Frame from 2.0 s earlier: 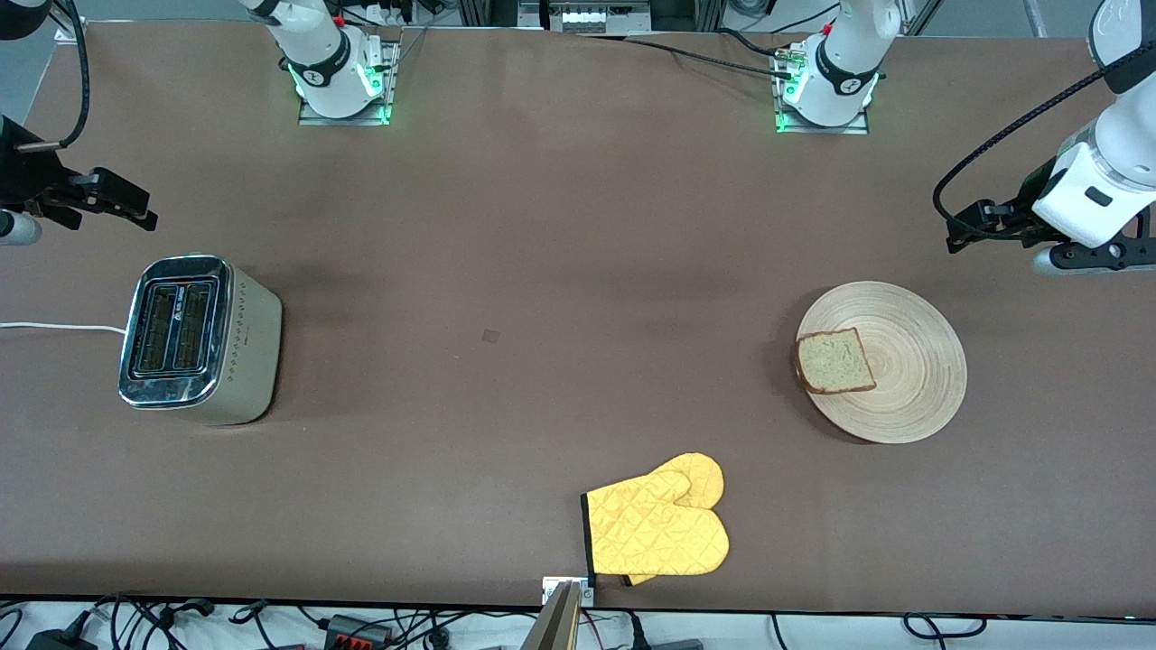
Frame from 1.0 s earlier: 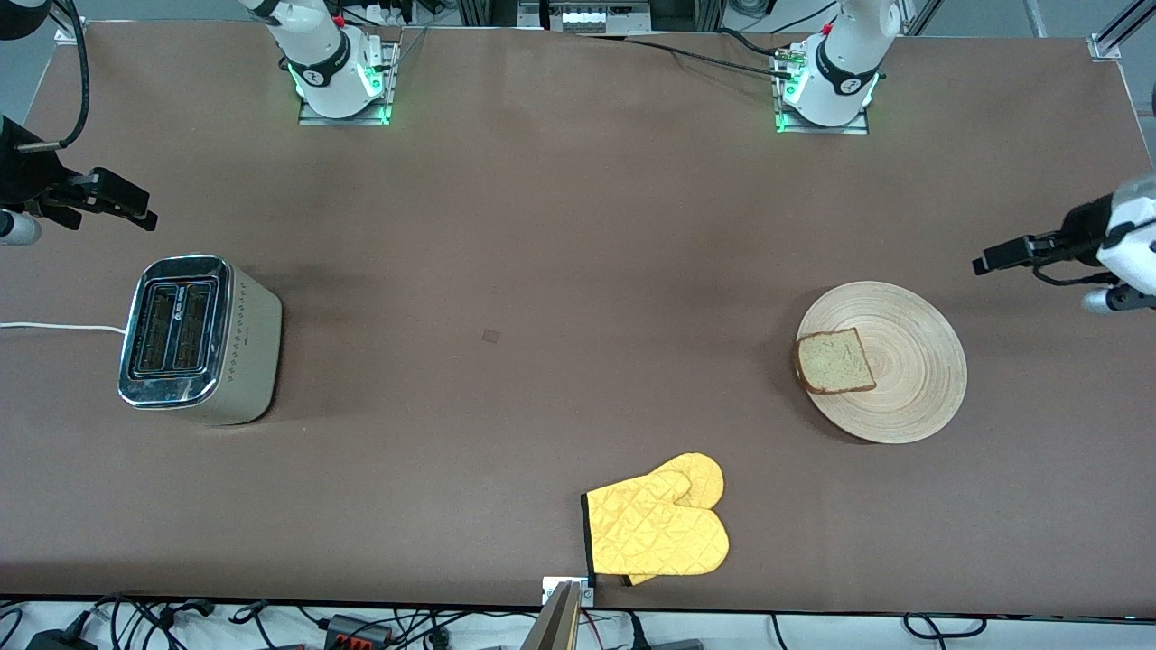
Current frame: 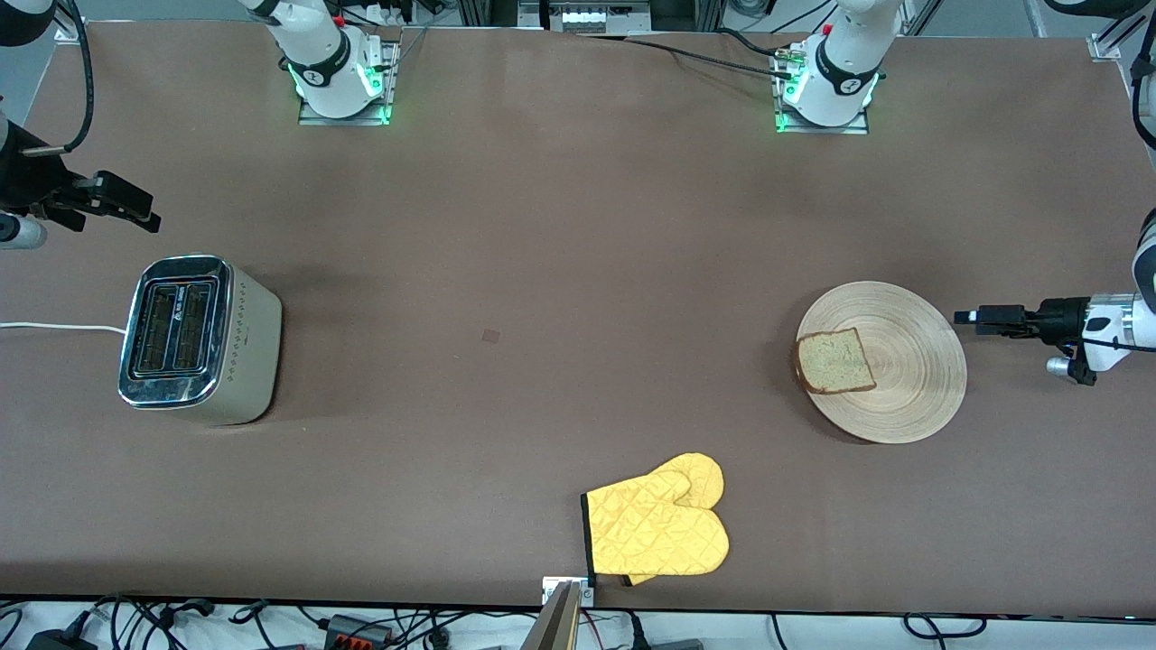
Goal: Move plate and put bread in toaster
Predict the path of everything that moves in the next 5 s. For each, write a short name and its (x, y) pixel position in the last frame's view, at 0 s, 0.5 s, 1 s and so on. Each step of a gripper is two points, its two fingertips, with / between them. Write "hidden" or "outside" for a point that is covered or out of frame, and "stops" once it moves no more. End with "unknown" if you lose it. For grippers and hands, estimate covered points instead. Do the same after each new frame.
round wooden plate: (881, 361) (881, 361) (879, 362) (867, 364) (811, 363) (715, 360) (590, 354) (511, 335) stops
slice of bread: (835, 361) (835, 361) (832, 361) (815, 358) (757, 351) (663, 345) (539, 338) (462, 319) (451, 313) (458, 316) (461, 316)
robot's left gripper: (956, 319)/(976, 329) (942, 330)/(957, 338) (940, 338)/(949, 342) (941, 344)/(943, 345) (905, 352)/(906, 353) (805, 357)/(806, 357) (670, 347)/(671, 348) (583, 325)/(585, 326) (578, 321)/(580, 322) (578, 323)/(582, 324) (637, 340)/(644, 344)
robot's right gripper: (86, 226)/(154, 226) (89, 227)/(156, 228) (90, 228)/(157, 229) (90, 228)/(157, 229) (90, 228)/(157, 229) (90, 228)/(158, 229) (91, 231)/(158, 232) (128, 258)/(190, 258) (223, 293)/(280, 287) (306, 319)/(353, 313) (354, 314)/(392, 314)

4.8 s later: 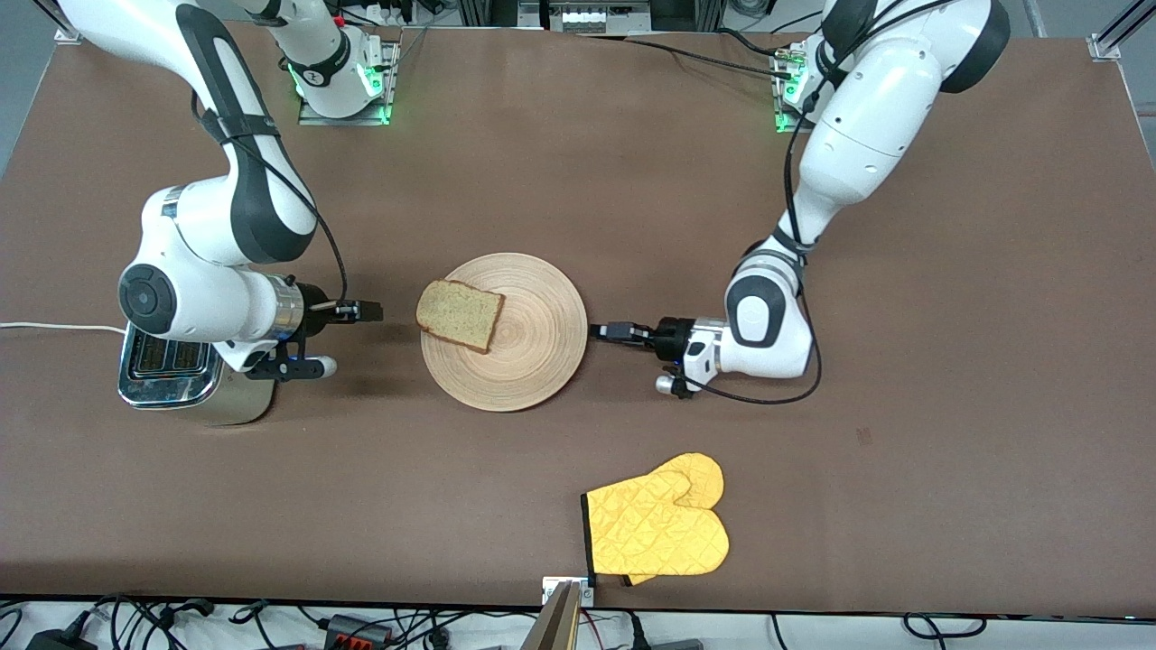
slice of bread: (461, 316) (461, 316) (461, 316) (461, 316) (462, 316) (463, 317) (444, 320) (365, 321) (240, 318) (161, 300) (154, 301)
robot's left gripper: (588, 330)/(595, 333) (731, 340)/(737, 346) (890, 327)/(908, 337) (996, 304)/(1048, 326) (1008, 297)/(1074, 316) (959, 259)/(1027, 261) (959, 252)/(1028, 253) (962, 256)/(1032, 256) stops
robot's right gripper: (335, 315)/(377, 314) (370, 309)/(405, 312) (394, 300)/(425, 305) (406, 299)/(434, 304) (410, 299)/(434, 303) (422, 300)/(427, 301) (421, 305)/(424, 306) (327, 299)/(331, 299) (198, 295)/(203, 295) (107, 274)/(113, 274) (103, 274)/(109, 274)

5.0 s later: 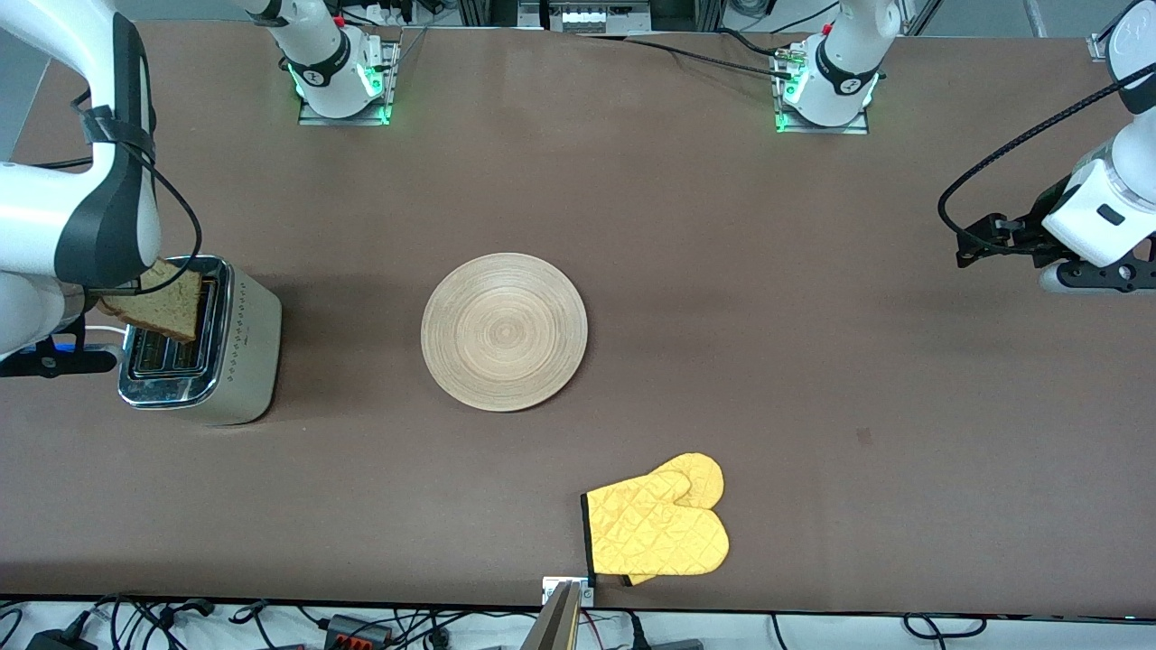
slice of bread: (154, 302) (157, 303) (155, 309) (154, 311) (157, 311) (160, 311) (163, 311) (169, 312) (175, 320) stops
robot's right gripper: (104, 274)/(110, 274) (110, 277)/(115, 277) (106, 293)/(112, 293) (104, 296)/(110, 297) (106, 292)/(111, 293) (117, 284)/(122, 285) (120, 283)/(125, 284) (129, 283)/(135, 284) (111, 300)/(164, 304) (120, 311)/(195, 313) (102, 313)/(173, 320)

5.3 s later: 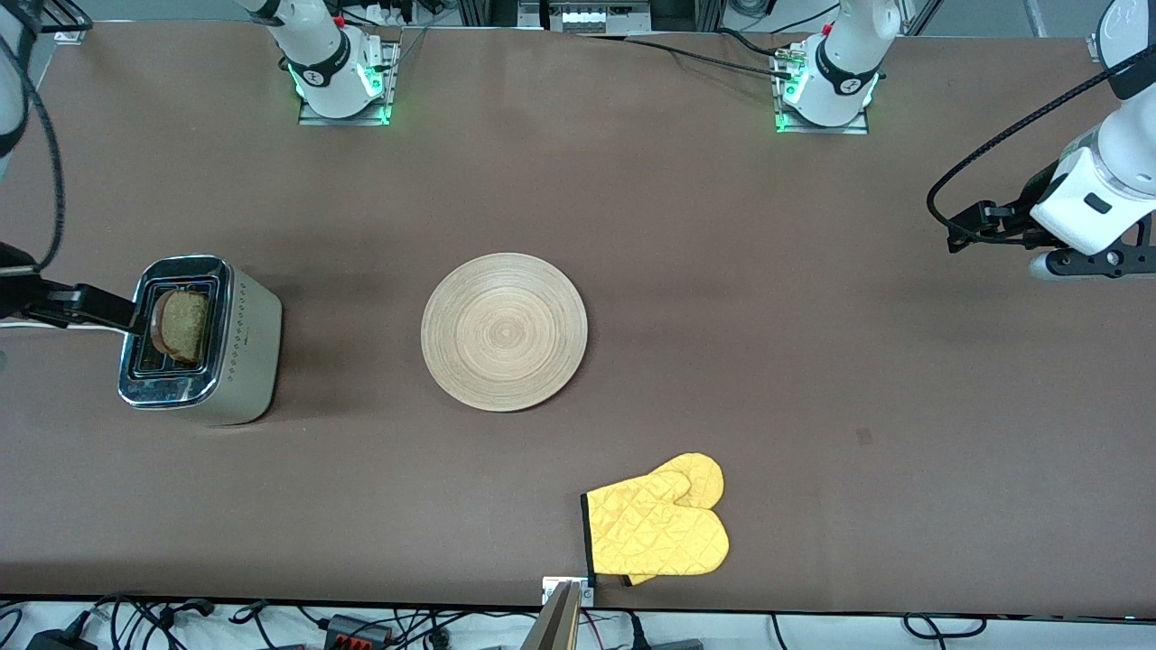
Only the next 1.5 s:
robot's right gripper: (72, 319)/(140, 326) (56, 279)/(126, 285) (75, 240)/(144, 242) (77, 226)/(145, 228)

